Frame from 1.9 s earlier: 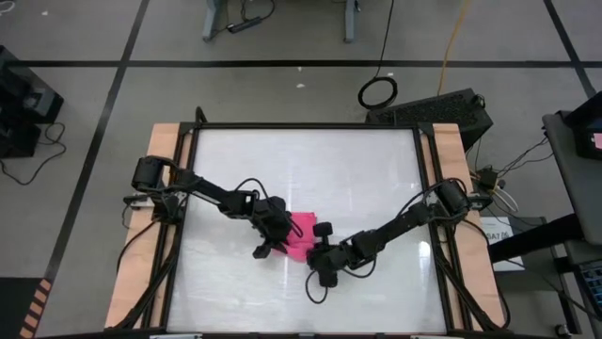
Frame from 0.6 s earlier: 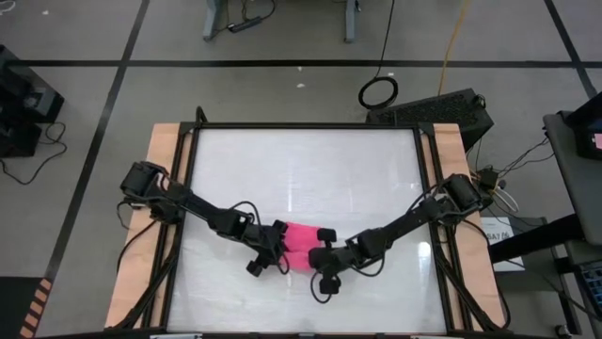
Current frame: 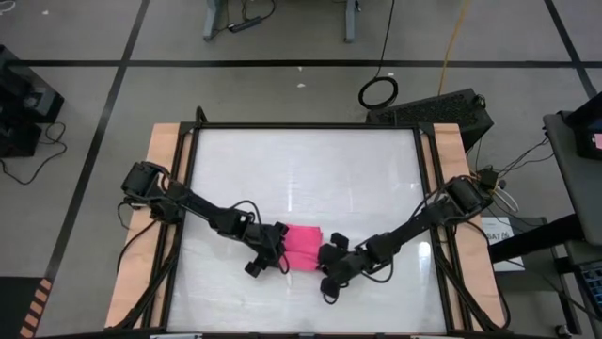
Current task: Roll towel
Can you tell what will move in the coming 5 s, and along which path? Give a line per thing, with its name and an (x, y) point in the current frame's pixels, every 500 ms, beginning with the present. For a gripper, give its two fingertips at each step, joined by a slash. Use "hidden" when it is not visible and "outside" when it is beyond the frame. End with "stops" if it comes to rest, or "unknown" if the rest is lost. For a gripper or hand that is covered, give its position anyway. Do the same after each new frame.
robot's left gripper: (287, 255)/(278, 268) (286, 254)/(278, 267) (286, 242)/(279, 255) (286, 252)/(278, 263) (288, 249)/(282, 258) (285, 257)/(285, 258) (287, 255)/(286, 256) (287, 253)/(286, 253) (286, 254)/(285, 254) (288, 247)/(283, 255) (289, 241)/(282, 253)
robot's right gripper: (315, 267)/(315, 266) (317, 267)/(317, 267) (313, 268)/(313, 267) (312, 266)/(312, 266) (312, 267)/(312, 266) (323, 278)/(323, 269) (323, 285)/(320, 272) (315, 271)/(312, 256) (315, 256)/(316, 243) (314, 259)/(314, 258) (310, 263)/(311, 262)

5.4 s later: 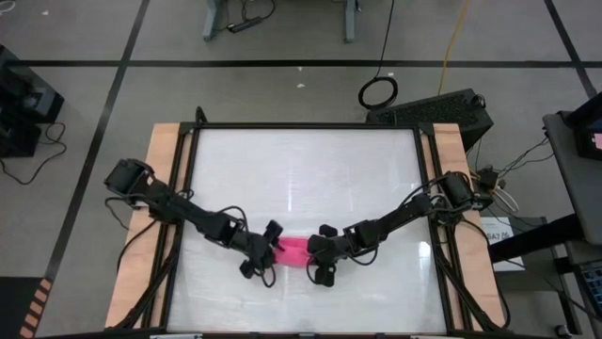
pink towel: (295, 252) (296, 252) (298, 251) (297, 246) (295, 241) (293, 237) stops
robot's left gripper: (286, 250)/(278, 262) (283, 253)/(275, 264) (282, 252)/(281, 253) (283, 249)/(282, 250) (279, 244)/(279, 245) (281, 240)/(279, 244) (281, 230)/(276, 240) (268, 213)/(263, 228) (247, 204)/(245, 221) (246, 201)/(247, 215) (246, 199)/(247, 212)
robot's right gripper: (310, 263)/(310, 262) (309, 263)/(309, 262) (310, 265)/(310, 261) (318, 271)/(315, 258) (310, 254)/(309, 242) (309, 253)/(309, 241) (310, 251)/(309, 238) (338, 243)/(336, 231) (370, 237)/(368, 228) (375, 233)/(373, 225) (374, 228)/(373, 220)

